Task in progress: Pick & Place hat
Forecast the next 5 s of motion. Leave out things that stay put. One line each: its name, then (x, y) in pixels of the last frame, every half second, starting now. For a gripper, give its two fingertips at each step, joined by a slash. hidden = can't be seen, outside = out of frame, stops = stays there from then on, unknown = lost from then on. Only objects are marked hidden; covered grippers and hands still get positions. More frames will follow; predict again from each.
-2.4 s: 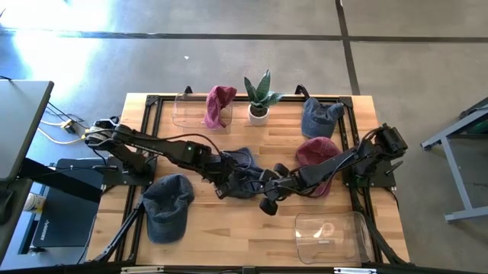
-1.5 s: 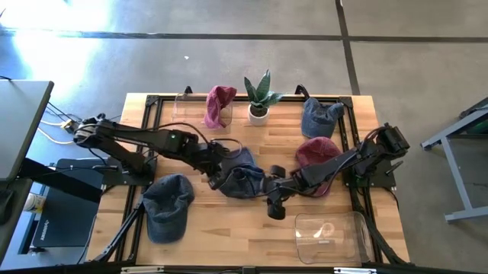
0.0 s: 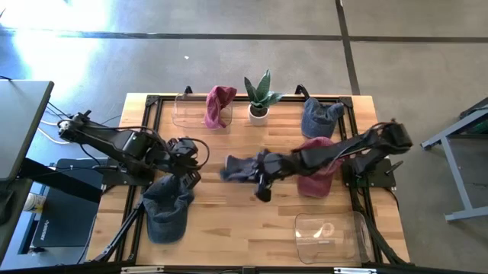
blue denim cap: (241, 170) (280, 183) (314, 200) (336, 220) (337, 223) (337, 227) (337, 230) (335, 231) (334, 229) (335, 218) (341, 219)
robot's left gripper: (199, 163)/(202, 168) (203, 160)/(206, 165) (208, 156)/(211, 161) (212, 160)/(215, 165) (217, 162)/(219, 167) (230, 168)/(232, 173) (238, 177)/(239, 183) (239, 180)/(240, 185) (239, 179)/(240, 185) (239, 176)/(241, 181) (239, 175)/(241, 181)
robot's right gripper: (245, 180)/(246, 180) (273, 174)/(273, 173) (324, 218)/(324, 218) (343, 222)/(343, 222) (344, 230)/(344, 230) (340, 224)/(340, 224) (343, 225)/(349, 223) (350, 234)/(350, 223) (337, 238)/(337, 237) (342, 218)/(344, 218) (345, 220)/(346, 219)

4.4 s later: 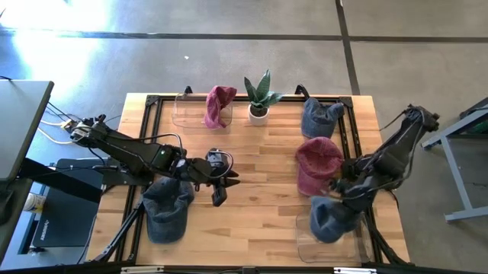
blue denim cap: (334, 218) (341, 218) (339, 219) (342, 221) (345, 222) (343, 228) (333, 237) (335, 238) (332, 239) (338, 238) (337, 238)
robot's left gripper: (239, 176)/(241, 182) (239, 175)/(241, 181) (245, 175)/(246, 181) (267, 180)/(267, 187) (293, 202)/(293, 209) (327, 210)/(327, 217) (331, 213)/(331, 220) (316, 213)/(315, 216) (279, 206)/(279, 206) (258, 189)/(258, 190) (245, 178)/(245, 178)
robot's right gripper: (339, 222)/(339, 222) (346, 219)/(347, 218) (343, 221)/(345, 220) (336, 224)/(337, 224) (344, 229)/(345, 229) (343, 227)/(343, 227) (336, 252)/(340, 250) (355, 252)/(363, 248) (333, 218)/(333, 218) (351, 225)/(351, 225) (355, 240)/(355, 240)

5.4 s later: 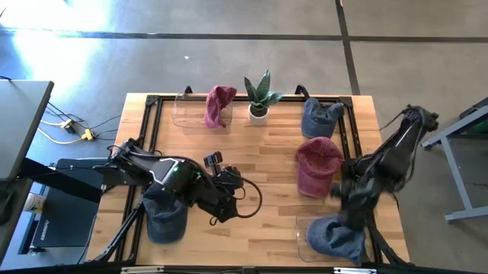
maroon cap: (318, 166) (318, 166) (318, 166) (315, 170) (268, 177) (248, 181) (247, 184) (245, 186) (241, 186) (238, 185) (237, 185)
robot's left gripper: (238, 182)/(238, 182) (236, 193)/(236, 193) (221, 204)/(221, 204) (217, 197)/(217, 197) (206, 169)/(206, 169) (204, 190)/(204, 190) (204, 194)/(204, 194) (210, 187)/(210, 187) (217, 174)/(221, 175) (219, 172)/(223, 173) (218, 176)/(222, 177)
robot's right gripper: (338, 220)/(339, 220) (317, 161)/(321, 155) (316, 150)/(317, 138) (307, 148)/(307, 147) (272, 169)/(272, 169) (246, 215)/(246, 209) (252, 189)/(253, 180) (255, 194)/(255, 192) (250, 197)/(250, 196) stops

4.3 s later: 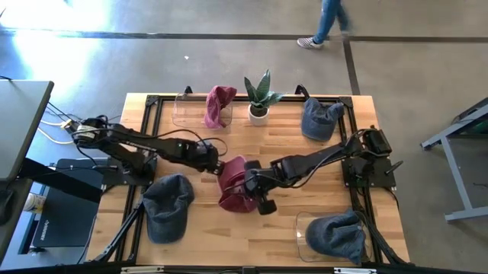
robot's left gripper: (213, 167)/(217, 168) (221, 178)/(224, 179) (207, 178)/(215, 181) (224, 176)/(228, 177) (236, 176)/(237, 176) (232, 177)/(232, 177) (231, 176)/(231, 176) (234, 175)/(234, 175) (234, 170)/(234, 170) (229, 168)/(231, 169) (226, 170)/(229, 172)
robot's right gripper: (247, 195)/(247, 195) (248, 195)/(248, 194) (247, 194)/(247, 193) (247, 193)/(247, 192) (247, 183)/(247, 182) (256, 188)/(258, 179) (251, 206)/(251, 199) (255, 194)/(255, 194) (247, 200)/(251, 190) (251, 196)/(254, 187) (260, 205)/(267, 193)

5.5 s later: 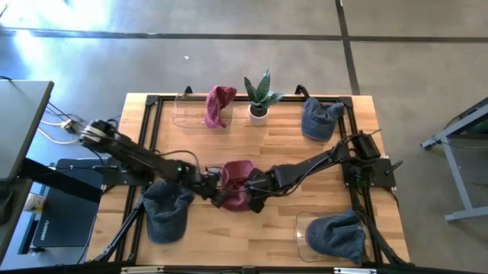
maroon cap: (239, 186) (242, 186) (244, 186) (247, 184) (252, 182) (257, 183) (259, 183) (260, 184) (261, 184) (255, 180) (239, 163)
robot's left gripper: (221, 198)/(226, 201) (219, 193)/(222, 195) (239, 195)/(239, 195) (228, 192)/(228, 192) (241, 197)/(241, 197) (245, 200)/(245, 200) (233, 191)/(233, 191) (225, 194)/(225, 194) (216, 199)/(216, 199) (208, 205)/(208, 205) (210, 204)/(210, 204)
robot's right gripper: (259, 193)/(260, 191) (266, 198)/(267, 197) (265, 193)/(265, 193) (266, 193)/(266, 193) (263, 195)/(264, 195) (263, 192)/(264, 192) (279, 195)/(280, 194) (281, 207)/(284, 198) (267, 216)/(264, 204) (263, 203)/(263, 202) (240, 155)/(240, 154)

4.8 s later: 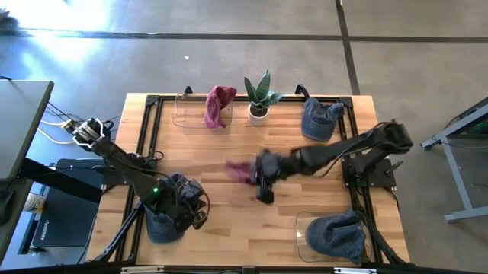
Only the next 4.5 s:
maroon cap: (244, 173) (231, 147) (217, 122) (208, 102) (213, 104) stops
robot's left gripper: (207, 204)/(207, 204) (212, 202)/(212, 202) (206, 197)/(206, 197) (202, 182)/(202, 182) (202, 177)/(202, 177) (195, 174)/(195, 174) (186, 145)/(186, 145) (179, 128)/(179, 128) (202, 111)/(202, 111) (216, 113)/(216, 113)
robot's right gripper: (248, 183)/(248, 182) (226, 121)/(226, 120) (205, 87)/(205, 87) (205, 91)/(205, 91) (213, 97)/(215, 96) (205, 99)/(211, 95) (229, 141)/(233, 134) (220, 160)/(222, 154) (255, 147)/(258, 142) (269, 140)/(271, 137)

